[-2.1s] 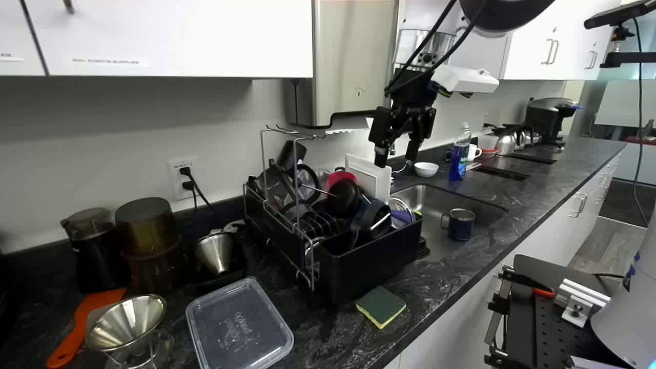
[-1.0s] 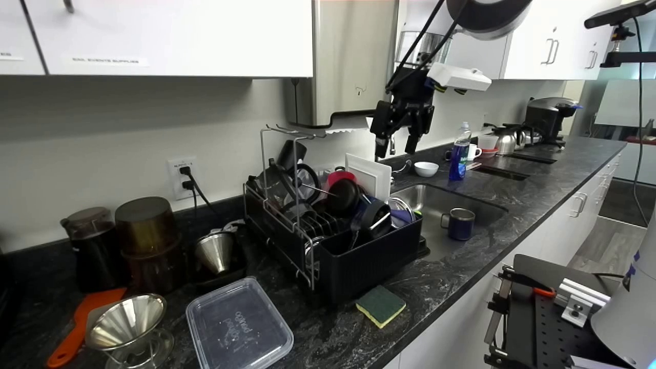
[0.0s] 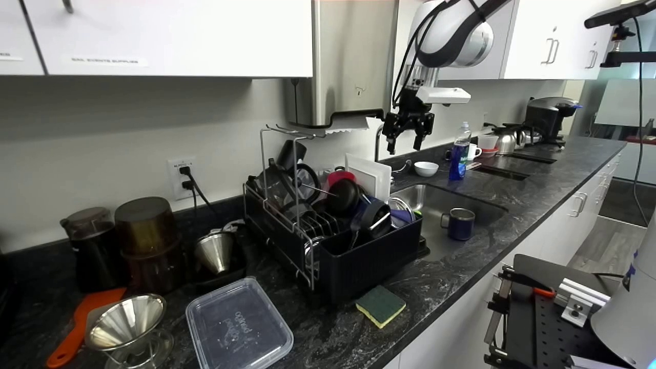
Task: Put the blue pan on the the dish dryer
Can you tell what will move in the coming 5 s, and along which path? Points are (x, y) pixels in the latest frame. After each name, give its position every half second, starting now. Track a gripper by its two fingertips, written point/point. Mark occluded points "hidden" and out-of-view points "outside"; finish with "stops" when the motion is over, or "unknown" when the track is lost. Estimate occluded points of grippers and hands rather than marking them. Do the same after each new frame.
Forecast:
gripper: (414, 149)/(391, 152) (429, 153)/(408, 155) (436, 153)/(415, 155) (435, 153)/(415, 155) (418, 172)/(401, 176) (407, 165)/(391, 169) (426, 162)/(412, 166) (442, 167)/(435, 167) (440, 167)/(434, 167) (426, 167)/(424, 167) (412, 178)/(414, 179)

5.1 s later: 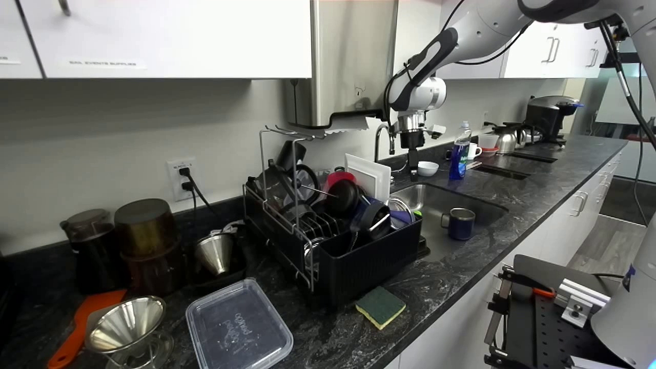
gripper: (414, 180)/(415, 182) (428, 177)/(431, 179) (442, 176)/(448, 177) (441, 175)/(448, 177) (438, 174)/(453, 178) (427, 184)/(443, 191) (420, 193)/(436, 201) (419, 196)/(435, 204) (422, 198)/(438, 205) (420, 202)/(436, 210) (413, 209)/(429, 218)

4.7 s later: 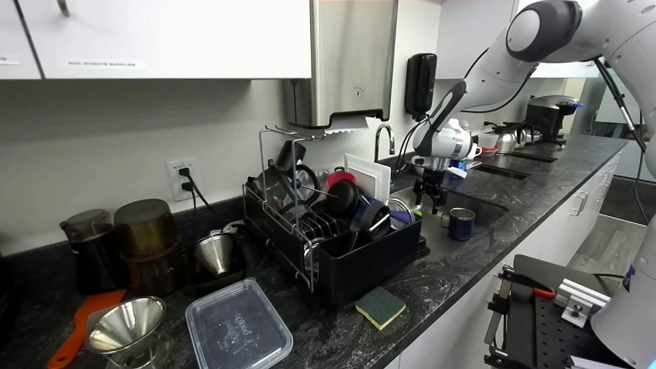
blue pan with green handle: (408, 227) (408, 227) (408, 227) (408, 227) (408, 227) (408, 227) (413, 227) (421, 224) (431, 222) (447, 219) (460, 214)
gripper: (418, 205)/(434, 214) (411, 209)/(427, 219) (408, 210)/(425, 220) (407, 213)/(424, 223) (409, 216)/(422, 224) (412, 218)/(418, 222) (420, 218)/(426, 221) (428, 216)/(435, 219) (434, 215)/(442, 217) (454, 213)/(463, 213) (468, 208)/(477, 207)

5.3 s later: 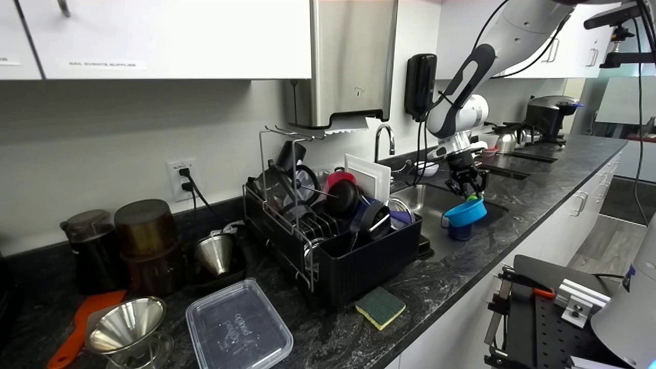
blue pan with green handle: (465, 211) (467, 207) (471, 198) (466, 188) (462, 183) (464, 184) (473, 188) (472, 188) (450, 179) (429, 169) (415, 163)
gripper: (471, 205)/(481, 203) (473, 200)/(483, 198) (478, 191)/(489, 190) (474, 181)/(485, 181) (472, 178)/(482, 179) (473, 179)/(483, 180) (484, 188)/(496, 190) (462, 172)/(474, 175) (439, 164)/(451, 168) (433, 162)/(443, 168) (429, 162)/(438, 167)

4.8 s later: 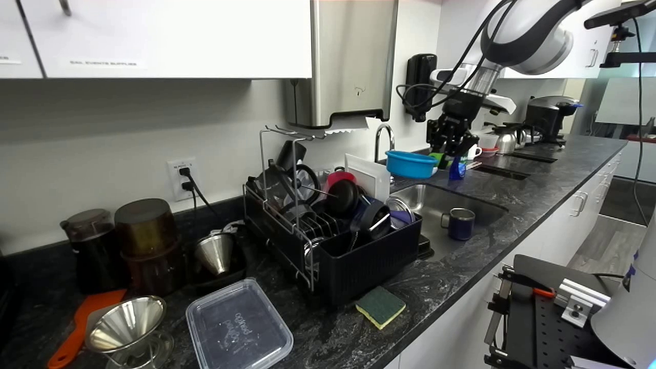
blue pan with green handle: (416, 164) (413, 160) (410, 146) (398, 132) (386, 136) (385, 152) (378, 151) (369, 148) (369, 147) (366, 144) (352, 116)
gripper: (431, 163)/(440, 168) (430, 161)/(439, 166) (427, 155)/(437, 159) (419, 152)/(428, 152) (407, 159)/(414, 155) (411, 176)/(416, 171) (398, 173)/(401, 166) (392, 171)/(394, 164) (392, 171)/(394, 164) (390, 167)/(392, 159) (375, 140)/(376, 126)

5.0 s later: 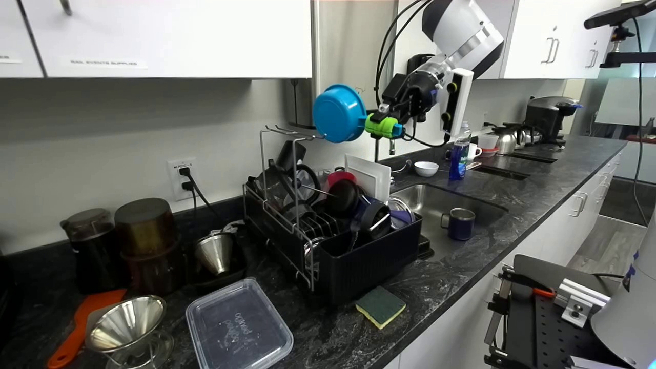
blue pan with green handle: (352, 116) (351, 118) (351, 126) (352, 136) (354, 142) (356, 148) (359, 151) (361, 153) (366, 152) stops
gripper: (375, 140)/(376, 126) (373, 132)/(369, 117) (372, 136)/(366, 122) (370, 142)/(364, 128) (371, 148)/(365, 135) (372, 152)/(365, 139) (374, 154)/(367, 142) (376, 155)/(369, 144) (382, 153)/(375, 140) (390, 149)/(383, 136) (388, 153)/(381, 141)

